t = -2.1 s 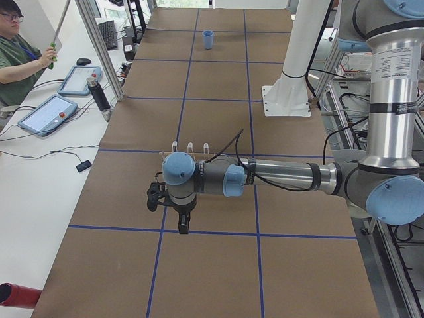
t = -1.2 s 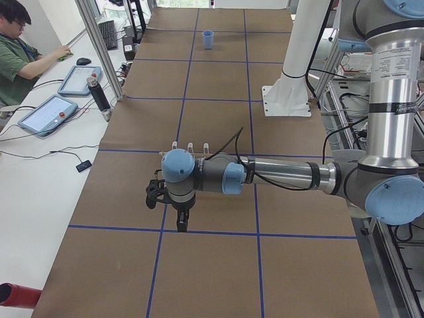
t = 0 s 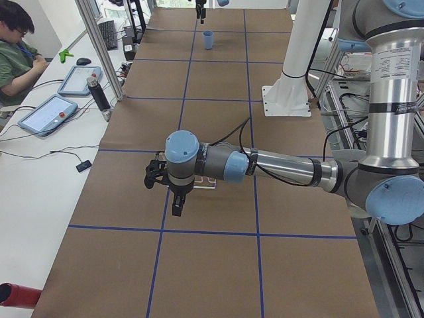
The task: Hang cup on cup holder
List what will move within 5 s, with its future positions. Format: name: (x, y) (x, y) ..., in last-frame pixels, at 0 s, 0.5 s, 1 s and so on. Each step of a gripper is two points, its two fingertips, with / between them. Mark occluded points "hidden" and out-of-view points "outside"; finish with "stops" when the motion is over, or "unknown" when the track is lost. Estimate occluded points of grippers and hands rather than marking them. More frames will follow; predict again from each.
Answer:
light blue cup: (208, 40) (208, 40) (208, 39) (207, 38) (206, 37) (206, 33) (206, 27) (207, 21) (216, 19) (223, 17) (227, 16)
robot's left gripper: (179, 212)/(184, 189) (179, 212)/(185, 189) (179, 212)/(185, 189) (179, 212)/(185, 189) (179, 212)/(184, 189) (177, 196)/(183, 174) (174, 169)/(177, 147) (179, 134)/(183, 112) (188, 108)/(191, 87) (201, 90)/(202, 70) (212, 62)/(212, 42)
robot's right gripper: (202, 25)/(199, 20) (205, 31)/(202, 27) (207, 35)/(204, 31) (207, 37)/(206, 35) (205, 34)/(205, 34) (201, 28)/(201, 28) (201, 24)/(200, 24) (209, 21)/(209, 22) (215, 22)/(215, 23) (222, 23)/(222, 24) (226, 24)/(226, 25)

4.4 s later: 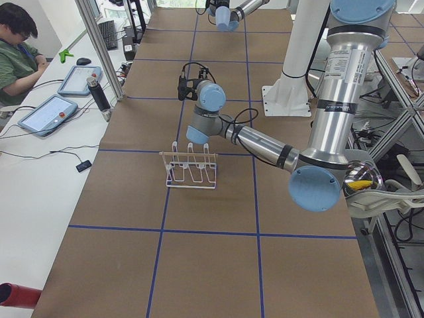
light blue cup: (223, 17) (226, 17) (230, 16) (233, 18) (236, 21) (238, 24) (238, 25) (238, 26) (237, 29) (235, 32) (234, 34)
robot's left gripper: (199, 95)/(201, 75) (209, 68)/(209, 47) (226, 48)/(224, 30) (236, 43)/(234, 25) (239, 41)/(237, 24) (241, 41)/(239, 24) (243, 40)/(241, 23) (243, 39)/(241, 24) (245, 38)/(244, 26) (245, 40)/(243, 27) (229, 52)/(228, 39)
robot's right gripper: (221, 23)/(220, 24) (225, 24)/(225, 24) (229, 24)/(229, 25) (232, 26)/(232, 27) (236, 30)/(236, 31) (237, 33)/(237, 33) (238, 34)/(237, 34) (238, 34)/(238, 35) (238, 31)/(237, 38) (233, 25)/(231, 41) (208, 24)/(205, 35)

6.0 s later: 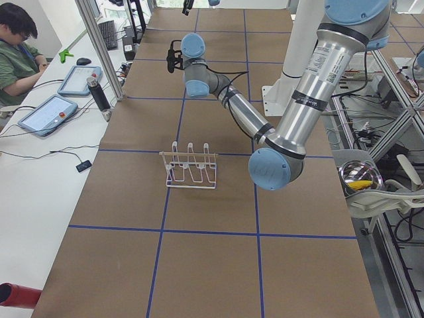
light blue cup: hidden (180, 87) (178, 102) (177, 118) (174, 126) (172, 130) (170, 134) (170, 140) (172, 146) (174, 152) (174, 153)
robot's left gripper: (192, 83)/(193, 69) (183, 90)/(185, 77) (180, 106)/(185, 96) (178, 119)/(183, 109) (174, 127)/(180, 117) (169, 131)/(174, 121) (168, 135)/(173, 125) (169, 139)/(174, 128) (173, 145)/(177, 135) (171, 152)/(178, 138) (173, 138)/(179, 124)
robot's right gripper: (187, 17)/(184, 15) (190, 17)/(185, 11) (197, 16)/(192, 9) (203, 13)/(200, 5) stops

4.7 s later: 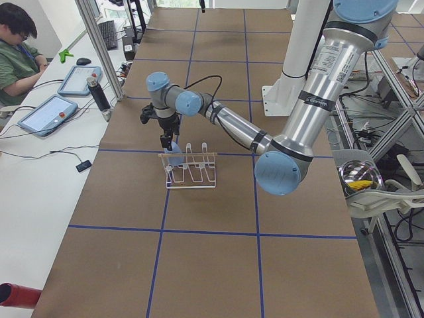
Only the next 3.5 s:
robot's left gripper: (171, 149)/(178, 135) (173, 132)/(180, 117) (165, 139)/(174, 123) (162, 201)/(171, 179) (173, 236)/(181, 212) (183, 245)/(188, 220) (183, 241)/(188, 217) (184, 241)/(188, 217)
robot's right gripper: (204, 14)/(202, 7) (204, 14)/(202, 7) (205, 14)/(202, 8) (204, 13)/(202, 7) (205, 10)/(204, 4) (210, 7)/(210, 1) stops

